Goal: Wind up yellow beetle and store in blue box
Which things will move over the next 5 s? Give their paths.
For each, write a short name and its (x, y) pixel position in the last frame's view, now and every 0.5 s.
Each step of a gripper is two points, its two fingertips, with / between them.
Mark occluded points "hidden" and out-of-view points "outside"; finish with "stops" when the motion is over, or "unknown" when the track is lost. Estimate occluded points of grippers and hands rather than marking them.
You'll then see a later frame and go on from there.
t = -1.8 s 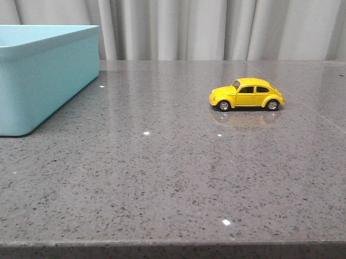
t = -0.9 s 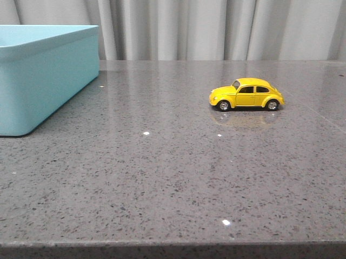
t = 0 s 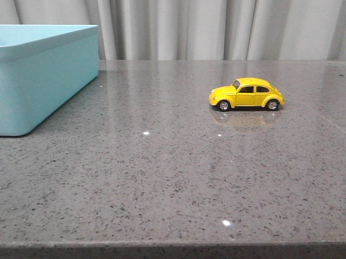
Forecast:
yellow toy beetle car: (247, 95) (247, 95) (247, 95) (247, 95) (247, 95) (247, 95) (247, 95) (244, 95) (251, 95) (296, 94) (302, 94)
robot's right gripper: outside outside outside outside (291, 1)/(317, 7) (224, 36)/(259, 44) (221, 66)/(254, 70) (220, 81)/(253, 84) (228, 82)/(262, 83) (273, 84)/(309, 84) (292, 49)/(330, 48)

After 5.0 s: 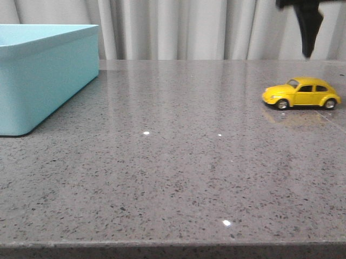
yellow toy beetle car: (302, 94) (225, 95) (147, 96) (101, 97) (101, 97) (101, 97) (101, 97) (101, 97) (106, 83) (114, 57) (122, 31)
robot's left gripper: outside outside outside outside outside outside/(93, 8) (116, 55)/(124, 69) (114, 76)/(120, 91) (112, 79)/(118, 94) (113, 80)/(116, 90) (131, 13)/(135, 19)
robot's right gripper: (292, 49)/(330, 48) outside outside outside outside outside stops

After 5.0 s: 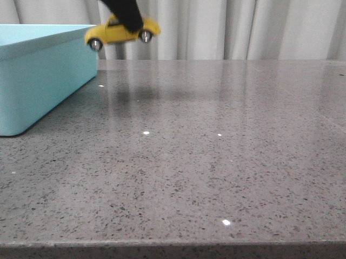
yellow toy beetle car: (122, 31) (48, 12) (0, 29) hidden hidden hidden hidden hidden hidden hidden hidden
robot's left gripper: (131, 13)/(135, 19) outside (4, 33)/(16, 37) (13, 71)/(24, 74) (13, 54)/(28, 58) outside outside outside outside outside outside

